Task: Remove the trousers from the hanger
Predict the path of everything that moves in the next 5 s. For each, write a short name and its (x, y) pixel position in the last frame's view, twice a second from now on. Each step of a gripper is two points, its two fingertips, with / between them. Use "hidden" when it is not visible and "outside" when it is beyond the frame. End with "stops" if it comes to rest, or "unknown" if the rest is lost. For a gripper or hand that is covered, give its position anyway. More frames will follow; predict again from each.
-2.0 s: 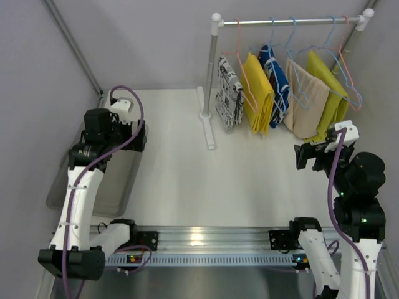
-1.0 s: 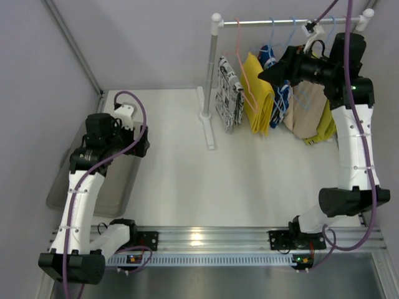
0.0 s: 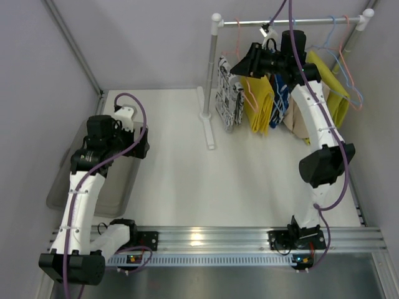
black-and-white printed trousers: (229, 94) (226, 91) (225, 90) (240, 81) (247, 89) (255, 97) (264, 97) (266, 96) (267, 95) stops
pink wire hanger: (241, 70) (239, 70) (239, 66) (255, 57) (266, 68) (277, 82) (282, 83) (285, 79) (290, 81) stops
yellow trousers: (257, 94) (258, 95) (261, 96) (266, 96) (263, 94) (259, 94) stops
robot's left gripper: (127, 141)/(149, 146) (128, 142)/(150, 147) (131, 140)/(152, 145) (132, 133)/(153, 137) (135, 119)/(156, 126) (191, 111)/(211, 128) (229, 124)/(249, 141) (237, 128)/(258, 143) (242, 128)/(261, 141) (250, 116)/(271, 129) (253, 106)/(275, 118)
robot's right gripper: (230, 72)/(233, 73) (228, 76)/(228, 76) (228, 69)/(228, 69) (246, 52)/(246, 52) (253, 67)/(253, 67) (259, 86)/(259, 86) (264, 78)/(264, 78) (265, 76)/(265, 76) (271, 79)/(271, 79) stops

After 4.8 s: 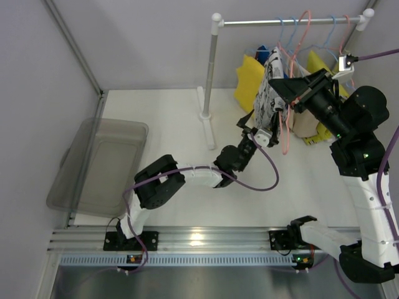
robot's left gripper: (254, 110)/(276, 123) (242, 117)/(262, 131) (242, 118)/(261, 132) (237, 123)/(256, 139) (243, 122)/(262, 138) (244, 126)/(262, 141) (247, 116)/(267, 129) (250, 111)/(271, 124) (253, 103)/(273, 114) (254, 99)/(272, 110) (255, 99)/(258, 101)

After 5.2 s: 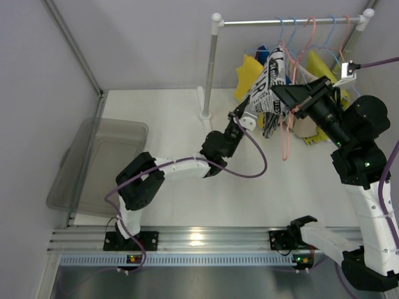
black-and-white printed trousers: (267, 91) (252, 114) (217, 93) (177, 68) (105, 105) (71, 148) (92, 164) (117, 154) (120, 159) stops
pink wire hanger: (292, 87) (282, 105) (278, 114) (275, 123) (273, 122) (269, 120) (267, 118) (266, 114) (266, 114) (260, 89) (240, 63)
robot's left gripper: (250, 95)/(254, 97) (242, 83)/(246, 85) (236, 55)/(241, 56) (165, 17)/(171, 17) (76, 73)/(81, 71) (30, 145)/(34, 142) (68, 149)/(72, 148) (94, 136)/(103, 134) (88, 127)/(116, 123) (103, 121)/(130, 121) (104, 122)/(130, 121)
robot's right gripper: (273, 86)/(273, 86) (267, 107)/(267, 107) (265, 124)/(265, 124) (265, 129)/(265, 129) (264, 127)/(264, 127) (259, 124)/(259, 124) (257, 125)/(257, 125) (257, 119)/(257, 119) (257, 122)/(257, 122) (250, 91)/(250, 91) (230, 65)/(230, 65)

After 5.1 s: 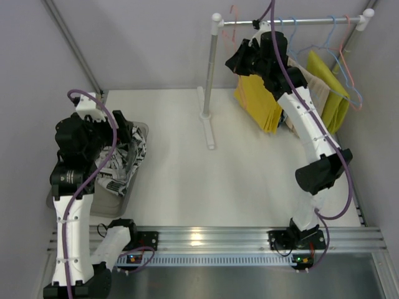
pink wire hanger: (236, 58) (228, 64) (228, 64) (227, 65) (226, 64) (226, 64) (228, 62) (228, 64) (226, 65) (226, 65) (222, 63)
robot's left gripper: (106, 124)/(131, 123) (107, 127)/(132, 125) (111, 118)/(136, 117) (118, 118)/(141, 119) (118, 119)/(141, 120) (119, 122)/(142, 123) (119, 124)/(142, 125) (119, 124)/(142, 125) (120, 127)/(143, 127) stops
robot's right gripper: (226, 64)/(226, 64) (219, 67)/(222, 68) (218, 79)/(235, 81) (253, 92)/(275, 86) (268, 83)/(292, 80) (271, 73)/(294, 71) (265, 79)/(285, 77) (255, 81)/(265, 83) (251, 84)/(255, 86) (254, 77)/(261, 81) (263, 77)/(265, 78)

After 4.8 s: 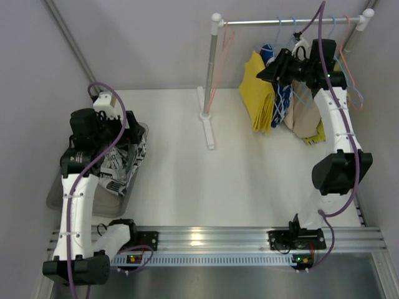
pink wire hanger: (221, 63) (223, 62) (222, 60) (223, 61) (224, 64) (226, 65) (229, 66) (228, 64) stops
yellow trousers: (257, 93) (258, 95) (258, 95) (262, 95) (267, 101) (272, 106) (279, 110) (282, 111) stops
blue wire hanger: (273, 70) (274, 70) (274, 65) (278, 62) (285, 71) (294, 79) (303, 84) (306, 86) (309, 87) stops
robot's left gripper: (121, 129)/(144, 129) (121, 129)/(144, 128) (122, 128)/(144, 127) (119, 122)/(142, 122) (118, 112)/(141, 114) (135, 89)/(159, 97) (213, 106)/(236, 127) (258, 131)/(279, 151) (275, 121)/(293, 135) (276, 110)/(292, 119) (280, 109)/(291, 116)
robot's right gripper: (257, 76)/(262, 78) (264, 77)/(264, 77) (262, 71)/(262, 71) (269, 60)/(269, 60) (273, 66)/(273, 66) (278, 84)/(278, 84) (286, 85)/(286, 85) (289, 87)/(289, 87) stops

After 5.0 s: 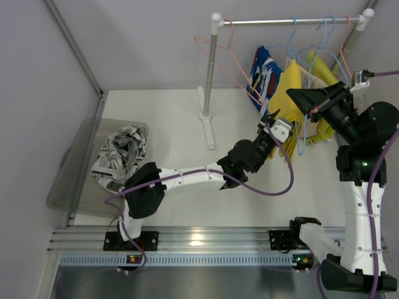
yellow trousers: (285, 110) (280, 108) (273, 101) (264, 84) (255, 68) (218, 75) (132, 124) (45, 173) (59, 181) (85, 177) (103, 171)
blue wire hanger: (309, 88) (310, 92) (310, 97) (307, 103) (305, 109) (303, 111) (300, 109) (298, 107) (297, 106) (298, 104) (302, 103)
robot's left gripper: (280, 109)/(291, 116) (283, 108)/(286, 110) (277, 96)/(280, 99) (278, 77)/(281, 80) (264, 32)/(269, 34) (203, 7)/(208, 9) (60, 46)/(65, 45) outside (18, 168)/(22, 166) (72, 145)/(75, 144) (91, 146)/(112, 139)
robot's right gripper: (289, 89)/(289, 89) (290, 91)/(290, 91) (291, 101)/(291, 101) (289, 110)/(289, 110) (289, 117)/(289, 117) (289, 118)/(289, 118) (286, 117)/(286, 117) (285, 113)/(285, 113) (284, 112)/(284, 112) (284, 113)/(284, 113) (289, 108)/(289, 108)

